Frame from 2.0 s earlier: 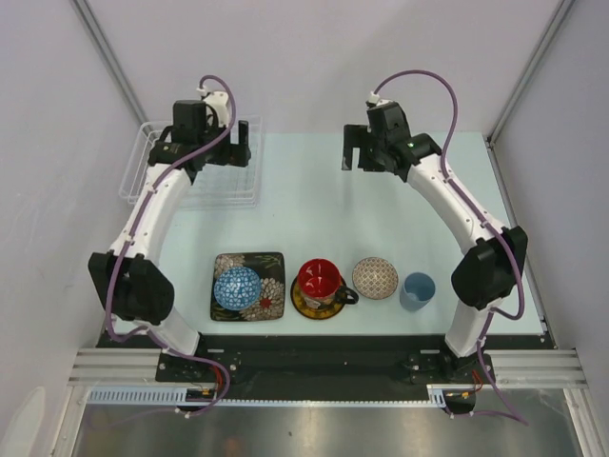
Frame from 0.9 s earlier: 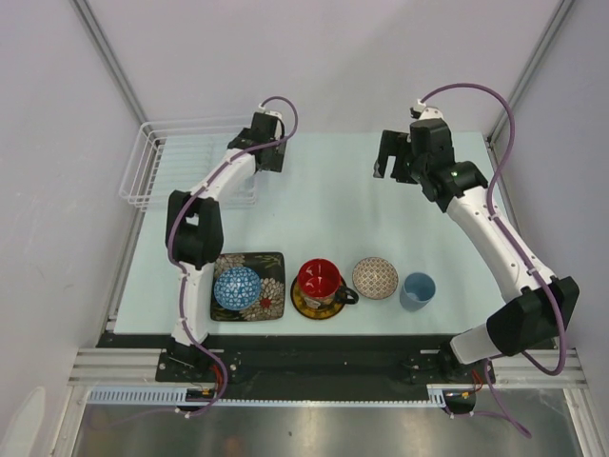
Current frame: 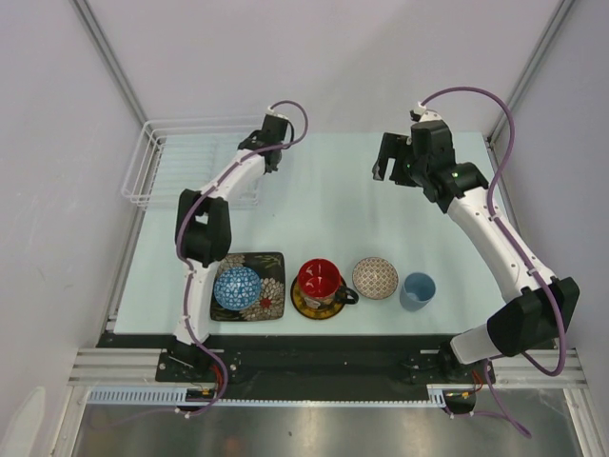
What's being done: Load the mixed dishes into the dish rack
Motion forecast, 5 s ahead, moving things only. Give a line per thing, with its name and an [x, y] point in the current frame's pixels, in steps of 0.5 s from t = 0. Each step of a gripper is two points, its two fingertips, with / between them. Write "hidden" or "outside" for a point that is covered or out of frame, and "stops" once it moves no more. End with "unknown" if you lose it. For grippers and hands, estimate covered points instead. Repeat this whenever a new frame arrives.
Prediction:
clear wire dish rack: [196, 164] [199, 164] [199, 164] [199, 164] [199, 164] [199, 164] [199, 163] [199, 162] [199, 162] [201, 161] [211, 160]
robot's left gripper: [262, 165]/[263, 165] [264, 164]/[277, 169] [235, 115]/[268, 122] [159, 178]/[189, 174] [129, 200]/[155, 189] [124, 201]/[148, 188] [118, 203]/[140, 189] [128, 196]/[136, 190] [128, 195]/[136, 190] [127, 195]/[134, 190] [133, 182]/[139, 178]
robot's right gripper: [376, 169]/[407, 173] [376, 171]/[408, 176] [360, 181]/[392, 184] [341, 185]/[372, 186] [340, 186]/[370, 187] [332, 192]/[362, 191] [321, 184]/[350, 183] [277, 164]/[300, 166] [256, 172]/[276, 176] [246, 169]/[262, 171] [257, 168]/[272, 170]

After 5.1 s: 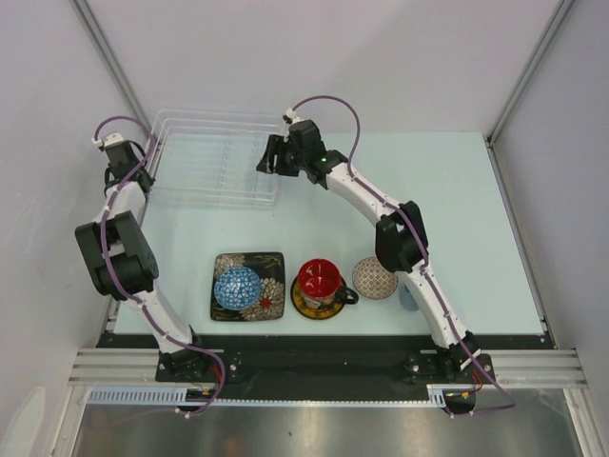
clear wire dish rack: [214, 159] [245, 166] [273, 175] [294, 186] [296, 193] [301, 193] [310, 193] stops
robot's left gripper: [137, 183]/[143, 180] [170, 189]/[173, 188] [212, 198]/[214, 198] [221, 210]/[223, 211] [219, 213]/[227, 214] [209, 200]/[231, 203] [219, 203]/[238, 206] [206, 193]/[226, 195] [194, 210]/[213, 217] [209, 247]/[225, 254] [207, 246]/[223, 255]
robot's right gripper: [260, 169]/[275, 171] [289, 178]/[302, 180] [333, 193]/[346, 195] [355, 205]/[372, 208] [366, 196]/[386, 201] [364, 208]/[371, 209] [377, 202]/[383, 204] [368, 196]/[398, 201] [374, 240]/[401, 240] [382, 272]/[407, 270] [385, 272]/[390, 272]

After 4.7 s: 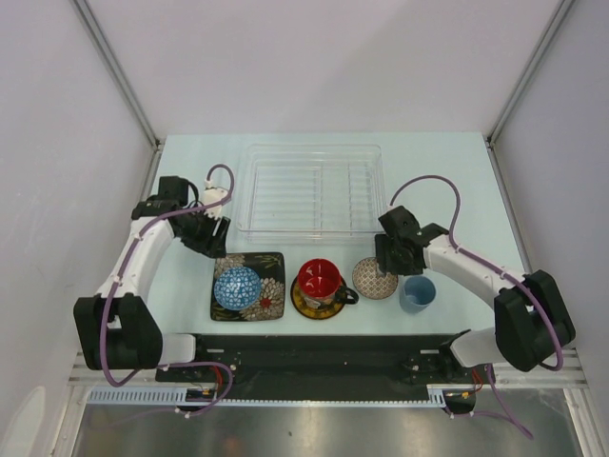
brown patterned bowl: [375, 278] [364, 268] [371, 232] [372, 170] [373, 155] [369, 163] [367, 172] [367, 176] [365, 179] [365, 179] hidden
robot's left gripper: [209, 247]/[225, 255] [206, 245]/[223, 254] [207, 247]/[223, 257] [208, 244]/[223, 254] [206, 243]/[221, 252] [204, 242]/[219, 252] [203, 240]/[219, 249] [203, 240]/[218, 248] [202, 240]/[218, 249] [199, 249]/[214, 260] [210, 279]/[223, 294]
robot's right gripper: [381, 273]/[404, 273] [384, 269]/[384, 269] [396, 242]/[396, 242] [395, 149]/[395, 149] [383, 152]/[383, 152] [382, 150]/[382, 150] [373, 165]/[373, 165] [370, 167]/[371, 167] [364, 170]/[375, 161] [396, 115]/[432, 116] [363, 144]/[395, 131]

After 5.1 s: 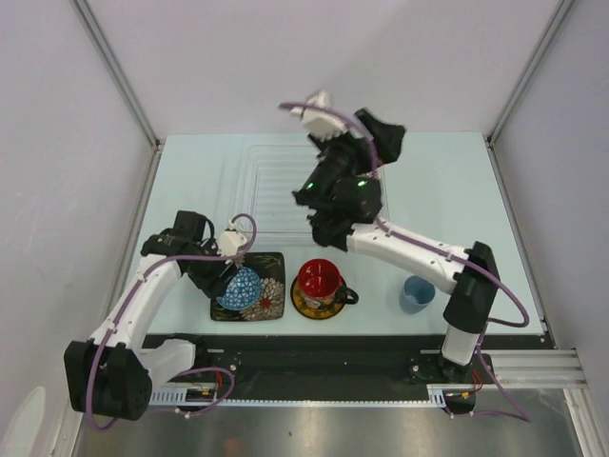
blue patterned bowl: [237, 288] [237, 288] [237, 288] [242, 290] [258, 255] [291, 196] [299, 187] [304, 185] [308, 186] [337, 198] [361, 208]
robot's left gripper: [211, 278]/[224, 293] [215, 265]/[229, 278] [220, 278]/[233, 289] [234, 281]/[234, 281] [237, 225]/[237, 225] [281, 190]/[281, 190] [288, 179]/[288, 179] [294, 181]/[294, 181] [296, 182]/[296, 182] [273, 173]/[295, 181] [231, 166]/[253, 169]
robot's right gripper: [369, 138]/[404, 126] [558, 56]/outside [391, 133]/[434, 134] [400, 147]/[440, 153] [387, 156]/[425, 161] [321, 185]/[357, 181] [310, 183]/[340, 181] [311, 190]/[331, 189] [326, 189]/[328, 189] [358, 186]/[361, 186] [383, 197]/[385, 196]

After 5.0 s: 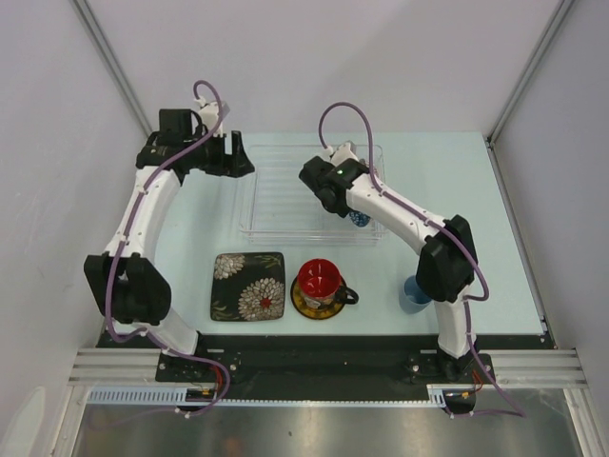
black floral square plate: [247, 287] [247, 287] [247, 287] [247, 287] [247, 287] [247, 287] [248, 287] [246, 291] [227, 268] [212, 258] [215, 248]
robot's left gripper: [231, 165]/[254, 168] [229, 178]/[250, 181] [220, 179]/[241, 180] [217, 180]/[238, 181] [197, 235]/[217, 243] [205, 271]/[221, 279] [215, 272]/[229, 278] [227, 270]/[227, 270] [206, 245]/[206, 245] [197, 229]/[197, 229] [194, 220]/[194, 220]
robot's right gripper: [382, 197]/[384, 196] [389, 200]/[391, 199] [382, 208]/[384, 207] [367, 215]/[384, 204] [382, 168]/[416, 166] [359, 195]/[393, 191] [332, 212]/[363, 202] [301, 225]/[328, 212] [301, 220]/[327, 207] [298, 210]/[322, 198] [282, 215]/[305, 202]

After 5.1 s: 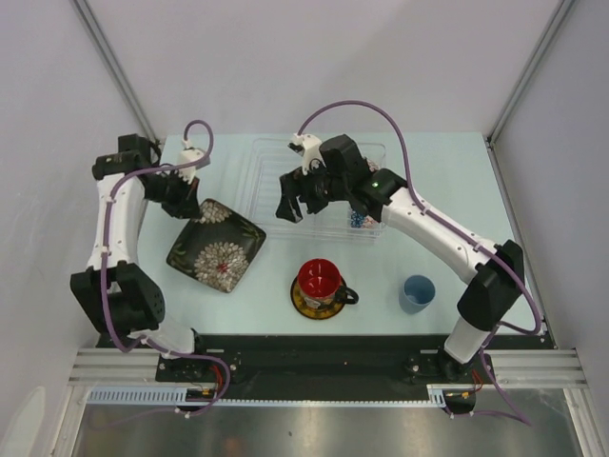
black floral square plate: [216, 246] [244, 228] [260, 217] [266, 215] [269, 217] [278, 214] [304, 198] [321, 176] [332, 159] [334, 163] [333, 166]
robot's left gripper: [202, 215]/[202, 215] [233, 193]/[233, 193] [248, 180]/[248, 180] [251, 180]/[251, 180] [255, 182]/[255, 182] [254, 178]/[259, 184] [239, 145]/[252, 157] [239, 171]/[253, 174] [238, 172]/[252, 174] [234, 192]/[248, 193] [233, 192]/[246, 193]
robot's right gripper: [278, 214]/[299, 200] [279, 213]/[296, 196] [285, 205]/[300, 188] [286, 204]/[301, 188] [282, 204]/[286, 200] [289, 205]/[290, 203] [317, 180]/[319, 178] [333, 151]/[335, 148] [337, 149]/[338, 146] [337, 154]/[337, 151] [336, 156]/[336, 153]

